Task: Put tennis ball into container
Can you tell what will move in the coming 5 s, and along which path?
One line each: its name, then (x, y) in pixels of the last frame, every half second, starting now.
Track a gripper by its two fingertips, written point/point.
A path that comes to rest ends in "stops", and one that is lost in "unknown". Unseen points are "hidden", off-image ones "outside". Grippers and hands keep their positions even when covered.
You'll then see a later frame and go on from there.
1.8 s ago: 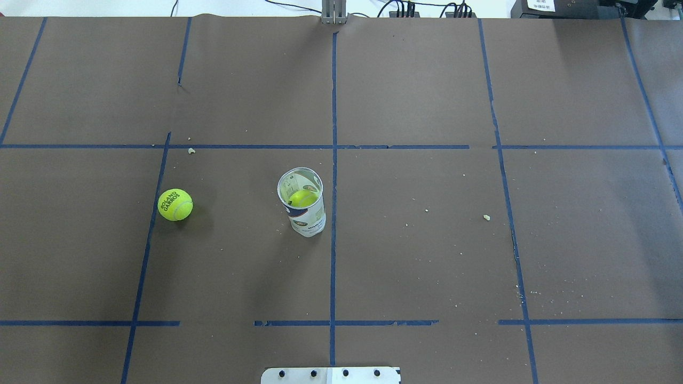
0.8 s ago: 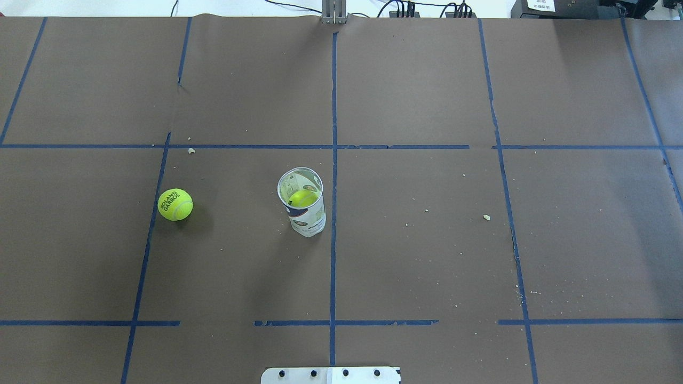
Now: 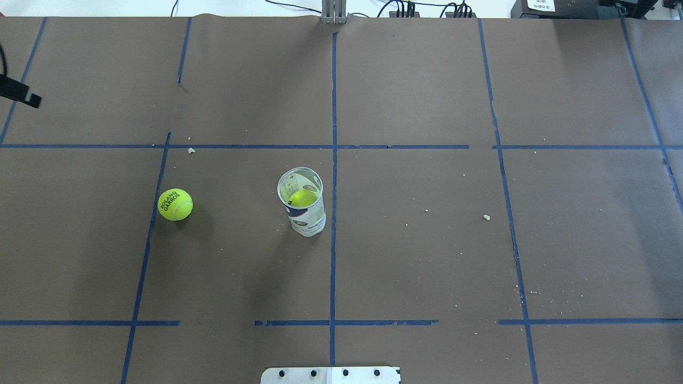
yellow tennis ball: (175, 205) (175, 205) (175, 205) (175, 205) (175, 205) (175, 205) (175, 206) (189, 189) (205, 170) (240, 160) (295, 166)
black robot gripper: (41, 103)/(38, 97) (149, 140)/(147, 128) (187, 174)/(187, 160) (187, 189)/(188, 173) (188, 204)/(189, 187) (186, 213)/(189, 190) (183, 217)/(186, 192) (187, 198)/(203, 177) (193, 174)/(224, 160) (220, 160)/(262, 150) (272, 165)/(318, 155)

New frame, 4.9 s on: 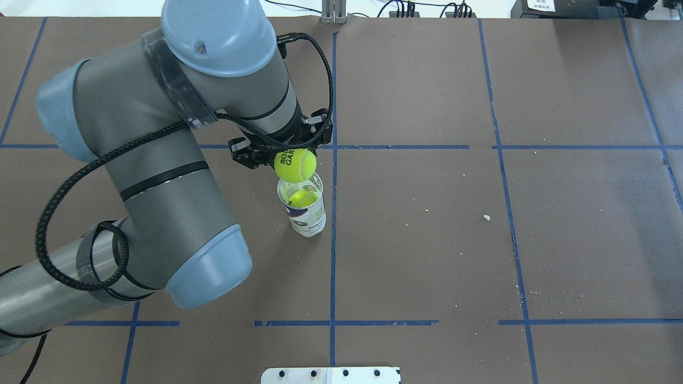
yellow tennis ball: (295, 163) (297, 176) (300, 188) stops
black robot gripper: (273, 163)/(317, 154) (270, 170)/(320, 158) (267, 178)/(323, 162) (245, 170)/(304, 159) (185, 133)/(227, 130) (141, 106)/(157, 100) outside outside outside outside outside

